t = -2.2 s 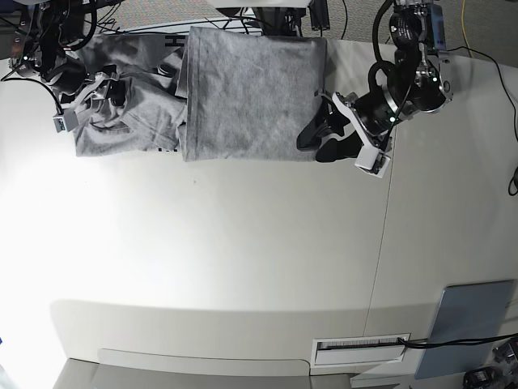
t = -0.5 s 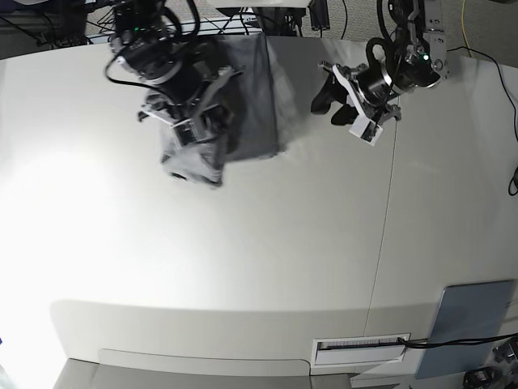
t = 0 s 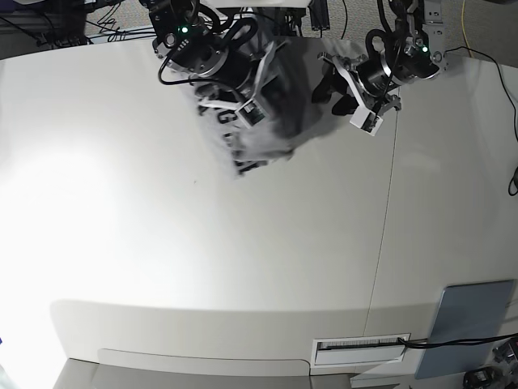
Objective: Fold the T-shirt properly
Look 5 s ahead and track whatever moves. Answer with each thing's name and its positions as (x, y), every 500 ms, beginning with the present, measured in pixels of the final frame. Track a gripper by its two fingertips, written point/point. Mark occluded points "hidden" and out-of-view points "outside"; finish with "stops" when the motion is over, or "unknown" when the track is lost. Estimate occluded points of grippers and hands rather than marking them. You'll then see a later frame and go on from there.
grey T-shirt with black lettering: (247, 100) (259, 102) (262, 106) (217, 140) (179, 164) stops
robot's left gripper: (332, 114)/(315, 104) (343, 118)/(324, 108) (336, 108)/(329, 105) (336, 117)/(329, 113) stops
robot's right gripper: (285, 87)/(274, 96) (289, 91)/(275, 104) (243, 132)/(243, 132) (191, 181)/(191, 181) (124, 185)/(124, 186) (126, 121)/(125, 121) (141, 138)/(141, 138) (198, 138)/(198, 138) (206, 148)/(206, 148) (193, 150)/(172, 159) (161, 144)/(139, 148)

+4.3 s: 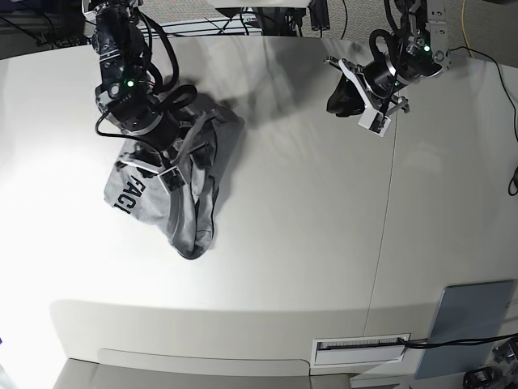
grey T-shirt with black lettering: (176, 167) (176, 167) (176, 166) (176, 166) (176, 166) (176, 166) (176, 166) (185, 170) (197, 174) (198, 174) (203, 174)
robot's left gripper: (337, 117)/(330, 113) (337, 117)/(330, 113) (337, 117)/(330, 113) (337, 117)/(330, 113) (337, 117)/(330, 113) (337, 117)/(330, 113) (337, 117)/(330, 113) (337, 117)/(330, 113) (337, 116)/(330, 113) (305, 126)/(303, 124) (263, 140)/(261, 139)
robot's right gripper: (203, 157)/(183, 168) (177, 138)/(156, 144) (175, 133)/(155, 136) (177, 171)/(177, 171) (192, 166)/(175, 172) (147, 128)/(146, 128) (145, 122)/(145, 122) (203, 144)/(202, 144) (235, 237)/(234, 238) (150, 207)/(150, 207) (116, 179)/(116, 179)

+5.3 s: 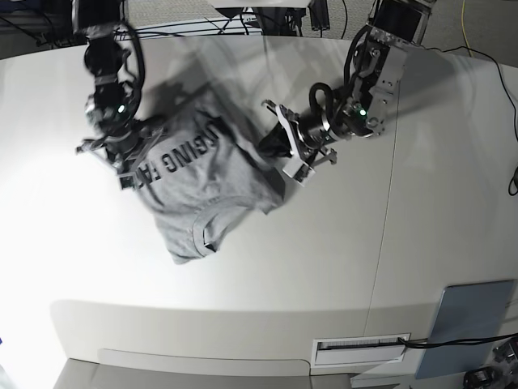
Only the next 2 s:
grey T-shirt with black lettering: (206, 173) (213, 171) (221, 168) (226, 167) (226, 167)
robot's left gripper: (263, 154)/(261, 153) (282, 169)/(280, 168) (331, 163)/(331, 163) (402, 56)/(401, 56) outside
robot's right gripper: (138, 152)/(137, 152) (179, 105)/(178, 106) (115, 107)/(114, 107) (104, 24)/(104, 25) outside

